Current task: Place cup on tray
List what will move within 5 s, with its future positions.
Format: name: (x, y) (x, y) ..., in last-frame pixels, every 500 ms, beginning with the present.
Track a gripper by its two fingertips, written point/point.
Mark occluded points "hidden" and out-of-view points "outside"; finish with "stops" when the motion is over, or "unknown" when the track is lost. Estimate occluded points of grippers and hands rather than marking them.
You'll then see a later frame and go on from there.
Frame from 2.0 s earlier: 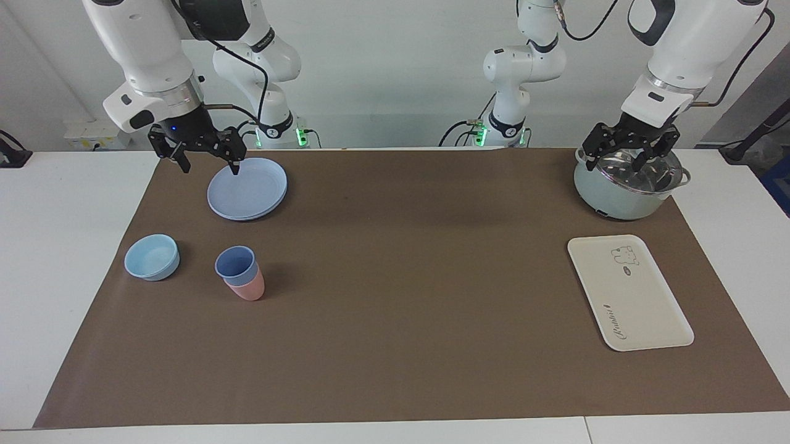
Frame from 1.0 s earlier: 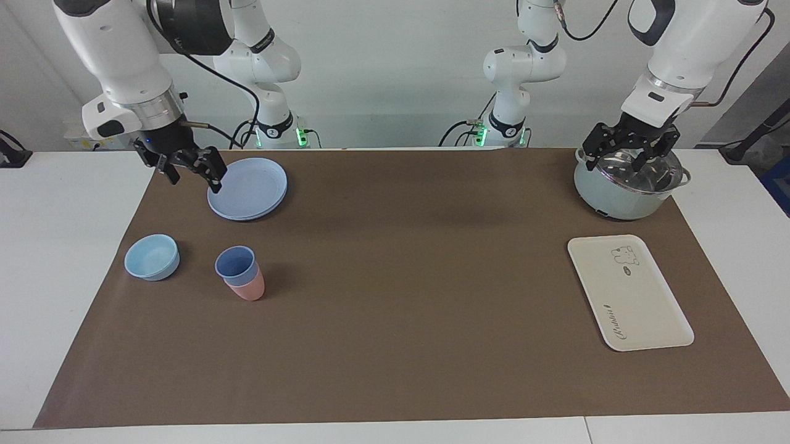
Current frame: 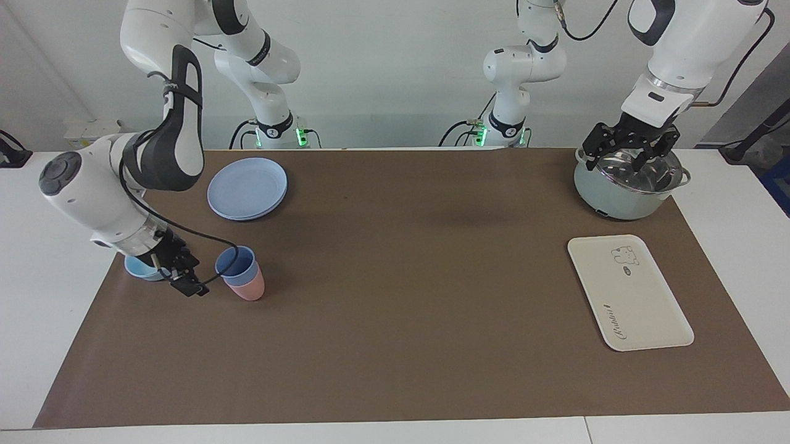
blue cup: (239, 270) (239, 270) (239, 270) (240, 270) (244, 269) (273, 261) (331, 241) (368, 229) (392, 221) (404, 220) (403, 221)
pink cup: (244, 280) (244, 280) (244, 280) (245, 280) (248, 278) (274, 270) (329, 253) (366, 242) (387, 236) (397, 236) (396, 237)
robot's left gripper: (592, 167)/(635, 168) (592, 167)/(635, 168) (592, 167)/(635, 168) (592, 167)/(635, 168) (592, 167)/(635, 168) (592, 167)/(635, 168) (592, 167)/(635, 168) (592, 167)/(635, 168) (564, 180)/(604, 178) (453, 186)/(483, 187) (415, 201)/(439, 203)
robot's right gripper: (196, 266)/(205, 292) (218, 283)/(222, 312) (229, 274)/(233, 305) (236, 271)/(240, 302) (245, 267)/(249, 298) (275, 259)/(278, 284) (331, 241)/(337, 267) (365, 228)/(370, 255) (388, 224)/(393, 250) (397, 223)/(401, 249) (397, 223)/(401, 250)

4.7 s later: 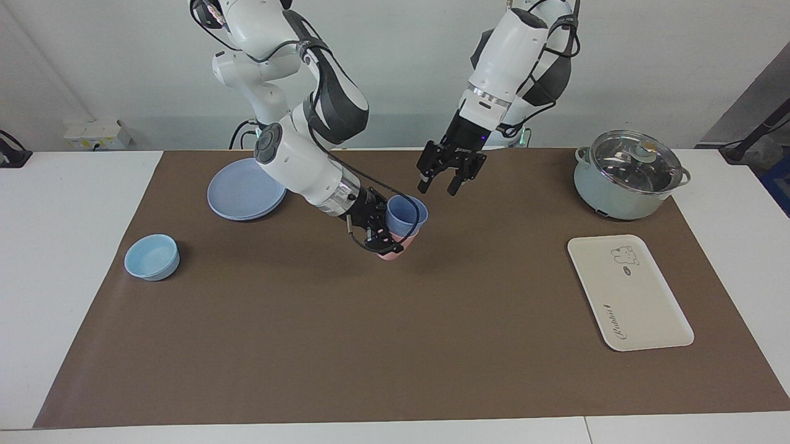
blue cup: (404, 221) (402, 221) (402, 219) (428, 194) (525, 191) (618, 230) (631, 267) (626, 269) stops
pink cup: (396, 237) (395, 237) (393, 238) (371, 248) (310, 271) (259, 288) (252, 291) stops
robot's left gripper: (428, 188)/(455, 191) (412, 212)/(434, 213) (419, 218)/(421, 218) (438, 180)/(440, 180) (559, 186)/(561, 186) (662, 235)/(664, 235) (646, 266)/(647, 266) (650, 260)/(676, 260) (610, 228)/(654, 231) (586, 193)/(631, 195) (600, 174)/(645, 179)
robot's right gripper: (397, 223)/(401, 249) (397, 224)/(401, 250) (394, 225)/(398, 252) (374, 237)/(374, 264) (305, 265)/(293, 295) (262, 284)/(246, 313) (269, 279)/(253, 308) (250, 279)/(231, 309) (223, 262)/(218, 290) (224, 236)/(249, 250) (196, 210)/(236, 214)

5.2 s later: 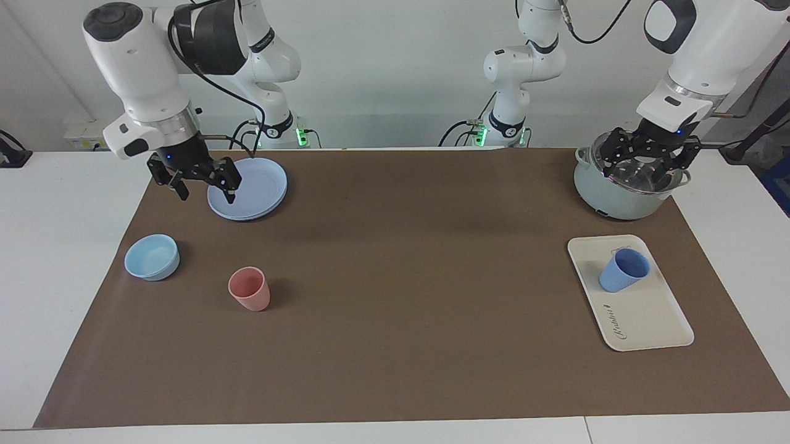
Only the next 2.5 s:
robot's right gripper: (188, 198)/(231, 201) (203, 184)/(248, 185) (195, 185)/(241, 185) (191, 185)/(237, 185) (181, 183)/(228, 184) (173, 172)/(219, 174)

